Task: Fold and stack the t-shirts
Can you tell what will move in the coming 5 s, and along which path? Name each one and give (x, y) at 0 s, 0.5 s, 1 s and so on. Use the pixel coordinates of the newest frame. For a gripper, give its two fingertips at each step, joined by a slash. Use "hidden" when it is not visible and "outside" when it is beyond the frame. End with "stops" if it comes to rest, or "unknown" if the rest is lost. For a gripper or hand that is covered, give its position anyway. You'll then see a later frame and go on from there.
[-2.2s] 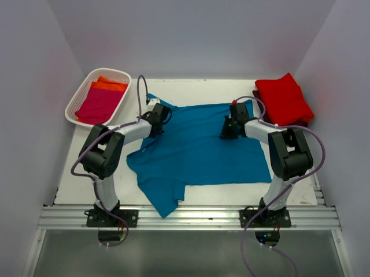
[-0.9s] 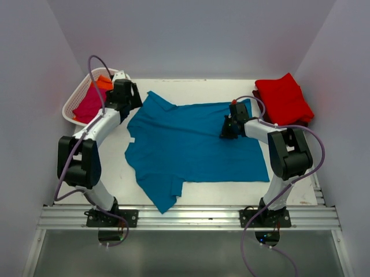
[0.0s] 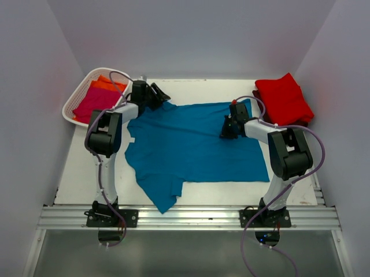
teal t-shirt: (193, 145) (193, 145) (193, 145) (193, 145) (193, 145) (193, 144) (193, 144) (193, 144) (193, 144) (190, 142) (189, 136)
robot's left gripper: (164, 103)/(170, 97) (164, 109)/(169, 102) (165, 112)/(171, 105) (171, 109)/(171, 109) (173, 97)/(173, 97) (179, 95)/(179, 94) (183, 83)/(191, 81) (165, 103)/(165, 103) (153, 115)/(153, 115) (150, 112)/(150, 112) (154, 105)/(154, 105)
robot's right gripper: (221, 137)/(221, 137) (221, 137)/(221, 137) (221, 137)/(221, 137) (221, 137)/(221, 137) (221, 137)/(221, 137) (221, 137)/(221, 137) (222, 136)/(222, 136) (222, 136)/(222, 136) (223, 120)/(231, 122) (239, 123)/(239, 123) (239, 118)/(239, 118)

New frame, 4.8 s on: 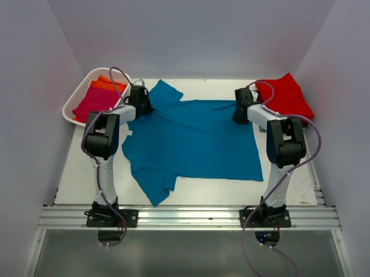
teal t-shirt: (188, 140) (190, 131) stops
robot's left gripper: (152, 109)/(152, 109) (155, 100)/(155, 100) (141, 89)/(153, 85) (150, 159)/(163, 160) (153, 187)/(164, 190) (154, 191)/(164, 193) (155, 187)/(163, 189) (160, 187)/(160, 187) (154, 182)/(154, 182) (150, 179)/(150, 179) (150, 178)/(150, 178)
robot's right gripper: (238, 122)/(238, 122) (239, 111)/(239, 111) (230, 105)/(241, 109) (233, 114)/(246, 117) (234, 122)/(247, 125) (235, 123)/(248, 126) (236, 123)/(247, 126) (239, 124)/(250, 127) (253, 148)/(267, 158) (261, 159)/(271, 170) (262, 159)/(270, 168)

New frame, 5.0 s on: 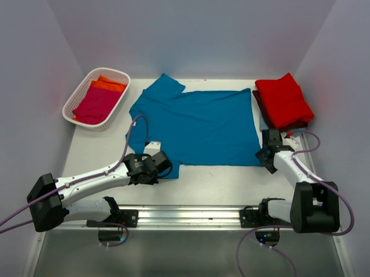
teal t-shirt: (191, 128) (192, 128) (192, 129) (192, 129) (192, 129) (192, 129) (191, 128) (192, 123) (192, 118) (191, 116) (191, 115)
robot's left gripper: (150, 178)/(150, 178) (150, 178)/(150, 178) (150, 178)/(150, 178) (150, 178)/(150, 178) (149, 178)/(149, 178) (149, 178)/(149, 178) (145, 171)/(145, 171) (146, 150)/(146, 150) (144, 128)/(144, 128) (144, 119)/(144, 119) (146, 116)/(146, 116)
robot's right gripper: (262, 159)/(270, 168) (265, 162)/(266, 163) (264, 162)/(265, 163) (263, 162)/(266, 166) (259, 165)/(263, 169) (260, 164)/(260, 164) (259, 161)/(259, 161) (257, 144)/(257, 144) (256, 131)/(256, 131) (257, 127)/(257, 127) (255, 126)/(255, 126)

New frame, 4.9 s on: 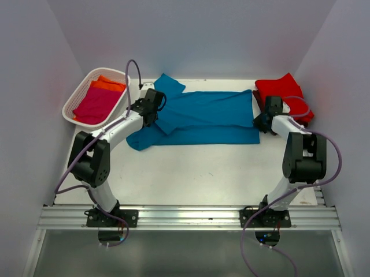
teal t-shirt: (191, 115) (191, 115) (191, 116) (191, 119) (191, 123) (191, 126) (192, 131) (192, 136) (193, 140) stops
robot's left gripper: (146, 116)/(146, 116) (143, 117)/(149, 116) (142, 121)/(157, 118) (159, 138)/(159, 138) (151, 144)/(151, 144) (146, 158)/(146, 158) (141, 174)/(141, 174) (142, 165)/(142, 165) (140, 144)/(141, 144) (139, 141)/(139, 141) (138, 142)/(138, 142)
robot's right gripper: (256, 125)/(256, 125) (253, 123)/(255, 124) (247, 118)/(248, 118) (238, 131)/(238, 131) (240, 134)/(240, 134) (240, 146)/(240, 146) (245, 158)/(245, 158) (215, 146)/(221, 145) (174, 154)/(180, 150) (165, 161)/(171, 156) (163, 162)/(169, 157)

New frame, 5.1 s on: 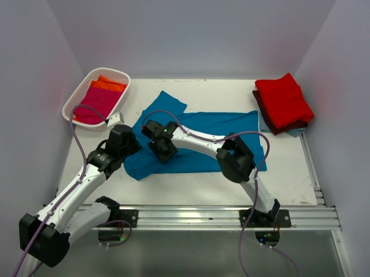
robot's left gripper: (138, 142)/(138, 142) (137, 142)/(137, 142) (138, 142)/(138, 142) (138, 143)/(138, 143) (139, 143)/(139, 143) (141, 145)/(141, 145) (151, 136)/(151, 136) (158, 96)/(159, 95) (156, 95)/(162, 93) (160, 91)/(168, 88) (163, 93)/(163, 93)
robot's right gripper: (164, 162)/(169, 158) (166, 162)/(167, 162) (167, 161)/(167, 161) (169, 153)/(169, 153) (174, 144)/(174, 144) (170, 147)/(180, 142) (180, 123)/(192, 119) (200, 138)/(212, 134) (204, 141)/(217, 138) (205, 141)/(217, 138) (210, 137)/(223, 135)

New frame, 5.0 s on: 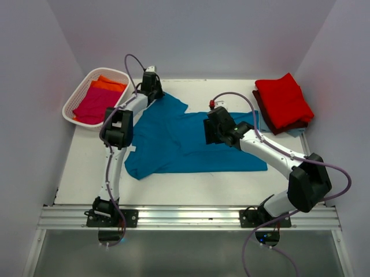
teal t-shirt: (193, 140) (193, 140) (193, 140) (193, 140) (193, 141) (193, 143) (194, 145) (194, 147) (194, 150) stops
robot's left gripper: (163, 92)/(163, 92) (157, 89)/(157, 89) (148, 89)/(148, 89) (147, 92)/(147, 92) (146, 92)/(146, 92) (145, 93)/(145, 93) (140, 110)/(140, 110) (135, 127)/(135, 127) (137, 139)/(137, 139) (137, 149)/(137, 149) (133, 152)/(146, 146)
robot's right gripper: (209, 138)/(222, 136) (227, 112)/(241, 115) (245, 106)/(258, 111) (249, 110)/(257, 114) (254, 112)/(254, 112) (256, 115)/(256, 115) (258, 122)/(258, 122) (260, 127)/(260, 127) (261, 133)/(261, 133) (259, 139)/(262, 141) (255, 130)/(259, 132)

